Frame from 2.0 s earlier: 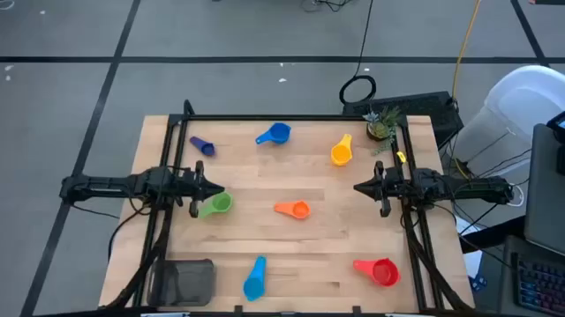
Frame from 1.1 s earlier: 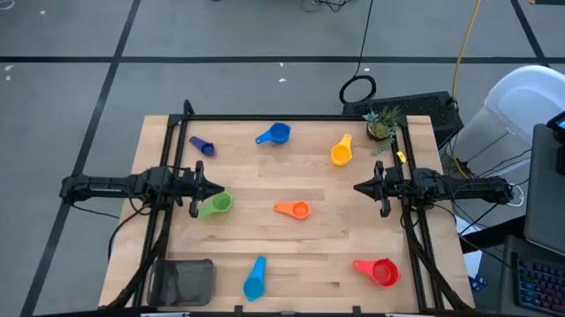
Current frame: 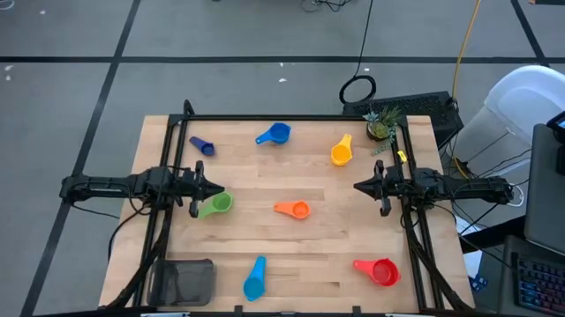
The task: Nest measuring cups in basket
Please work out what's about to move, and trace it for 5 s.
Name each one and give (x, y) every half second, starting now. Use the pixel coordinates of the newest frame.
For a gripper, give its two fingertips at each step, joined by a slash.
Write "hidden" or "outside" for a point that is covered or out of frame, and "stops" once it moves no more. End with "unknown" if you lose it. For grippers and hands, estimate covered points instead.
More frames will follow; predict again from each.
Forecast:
red measuring cup: (378, 271) (378, 271) (378, 271) (378, 271) (378, 271) (378, 271) (378, 271) (374, 267) (367, 259) (348, 241) (317, 233)
robot's left gripper: (225, 190)/(225, 191) (221, 183)/(221, 184) (211, 176)/(210, 177) (211, 156)/(211, 157) (230, 174)/(231, 175) (238, 168)/(238, 170) stops
robot's right gripper: (356, 185)/(356, 185) (380, 167)/(380, 167) (393, 153)/(393, 153) (342, 143)/(344, 138) (366, 218)/(368, 206) (376, 266)/(379, 256) (387, 263)/(389, 251) (385, 270)/(386, 258) (383, 253)/(383, 252) (347, 227)/(347, 227) (314, 219)/(314, 219)

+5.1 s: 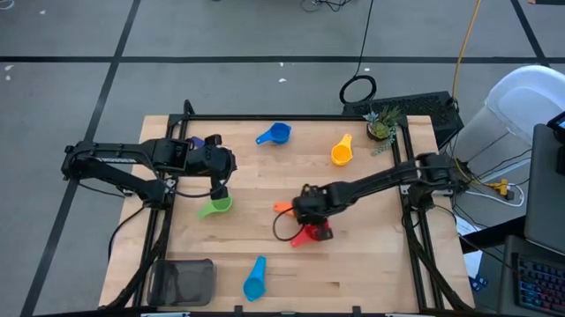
red measuring cup: (312, 232) (297, 223) (291, 203) (292, 207) (292, 209) (292, 209) (292, 209) (292, 209) (292, 209) (293, 210) (293, 214)
royal blue measuring cup: (275, 134) (275, 134) (275, 134) (275, 134) (275, 134) (275, 134) (275, 134) (279, 132) (286, 158) (288, 195) (288, 211)
orange measuring cup: (293, 210) (287, 196) (279, 187) stops
robot's right gripper: (309, 219)/(309, 219) (297, 208)/(297, 208) (294, 193)/(294, 193) (291, 203)/(290, 197) (283, 178)/(282, 163) (279, 153)/(278, 142) (279, 147)/(279, 136) (284, 148)/(284, 144) (290, 156)/(290, 156) (297, 211)/(297, 211) (300, 215)/(300, 215)

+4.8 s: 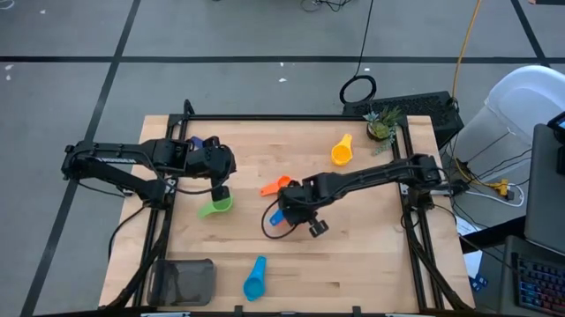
yellow measuring cup: (342, 151) (342, 151) (342, 151) (342, 151) (342, 151) (342, 151) (343, 150) hidden hidden hidden (274, 194)
robot's left gripper: (236, 169)/(236, 171) (236, 169)/(236, 171) (236, 169)/(236, 171) (236, 169)/(236, 171) (236, 169)/(236, 171) (235, 170)/(236, 171) (235, 170)/(236, 171) (235, 170)/(236, 171) (235, 170)/(236, 171) (236, 169)/(236, 171) (253, 165)/(253, 166)
robot's right gripper: (298, 216)/(298, 216) (300, 219)/(299, 217) (303, 223)/(297, 212) (313, 195)/(309, 182) (327, 173)/(332, 164) (329, 159)/(335, 150) (335, 156)/(342, 148) (341, 167)/(345, 161) (353, 184)/(353, 184) (297, 190)/(297, 189) (277, 207)/(276, 207)

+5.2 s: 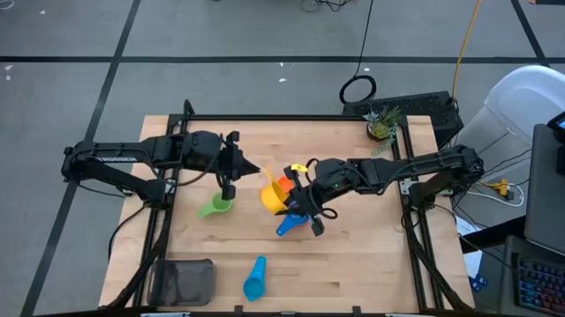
yellow measuring cup: (274, 194) (275, 196) (276, 198) (276, 194) (274, 181) (273, 167) (275, 166) (280, 167) (286, 169) (292, 191) (291, 212)
robot's left gripper: (261, 169)/(260, 171) (266, 174)/(265, 180) (275, 169)/(272, 186) (271, 181)/(271, 181) (263, 166)/(263, 166) (255, 157)/(255, 157) (257, 160)/(257, 160) (268, 169)/(268, 169) (266, 159)/(267, 162) (240, 136)/(245, 145) (248, 159)/(248, 170)
robot's right gripper: (276, 212)/(276, 211) (277, 216)/(277, 215) (279, 216)/(278, 215) (279, 215)/(279, 214) (289, 189)/(289, 174) (305, 184)/(305, 171) (291, 174)/(293, 159) (290, 184)/(291, 170) (292, 184)/(292, 184) (304, 203)/(304, 203) (305, 224)/(305, 224)

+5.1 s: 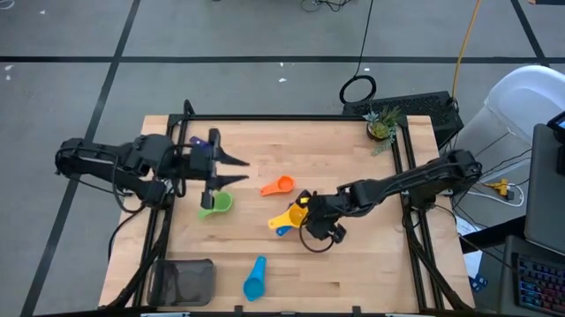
robot's left gripper: (252, 166)/(251, 177) (256, 184)/(252, 195) (256, 184)/(253, 196) (256, 185)/(253, 196) (254, 177)/(255, 187) (229, 178)/(233, 186) (223, 197)/(227, 203) (223, 200)/(228, 206) (224, 200)/(230, 209) (224, 201)/(232, 214) (224, 204)/(232, 216)
robot's right gripper: (304, 224)/(304, 224) (303, 221)/(303, 221) (306, 223)/(306, 223) (308, 225)/(302, 219) (307, 216)/(301, 205) (324, 200)/(324, 188) (329, 199)/(328, 187) (326, 195)/(326, 184) (324, 190)/(325, 178) stops

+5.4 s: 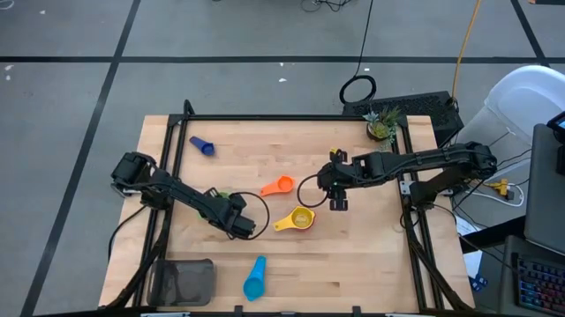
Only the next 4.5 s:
green measuring cup: (217, 204) (218, 216) (260, 217) (283, 214) (290, 210) (292, 214) (294, 218) hidden (296, 219) (296, 219)
robot's left gripper: (220, 205)/(228, 216) (226, 218)/(226, 219) (271, 224)/(272, 225) (292, 222)/(292, 222) (296, 216)/(296, 217) (300, 224)/(300, 224) (301, 225)/(301, 226) (300, 218)/(302, 231) (290, 215)/(293, 230) (258, 256)/(256, 267)
robot's right gripper: (323, 188)/(324, 177) (324, 188)/(324, 176) (330, 173)/(332, 161) (335, 168)/(338, 156) (341, 169)/(344, 158) (347, 168)/(351, 157) (348, 172)/(352, 161) (349, 175)/(353, 165) (344, 180)/(347, 169) (345, 180)/(348, 170)

